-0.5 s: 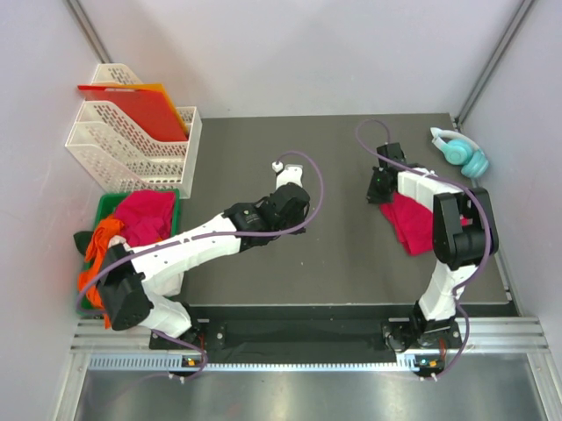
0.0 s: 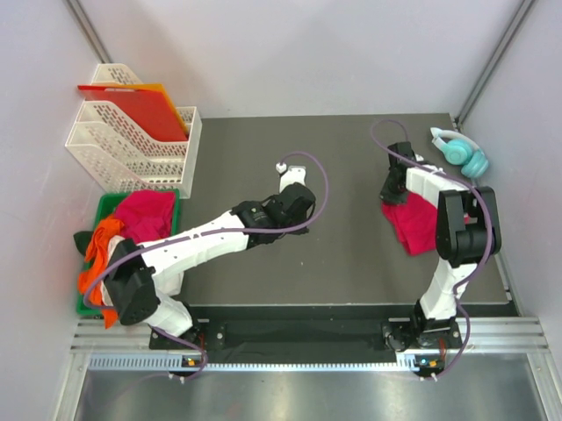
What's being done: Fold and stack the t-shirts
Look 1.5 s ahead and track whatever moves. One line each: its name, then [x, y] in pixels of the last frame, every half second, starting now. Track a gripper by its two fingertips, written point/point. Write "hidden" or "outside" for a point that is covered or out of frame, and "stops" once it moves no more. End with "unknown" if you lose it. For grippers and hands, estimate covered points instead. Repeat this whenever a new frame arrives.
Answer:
robot's left gripper: [299, 221]/[304, 221] [297, 220]/[302, 221] [291, 218]/[305, 219] [276, 225]/[298, 226]
robot's right gripper: [388, 203]/[388, 203] [391, 202]/[391, 202] [356, 177]/[385, 183] [323, 209]/[355, 206]

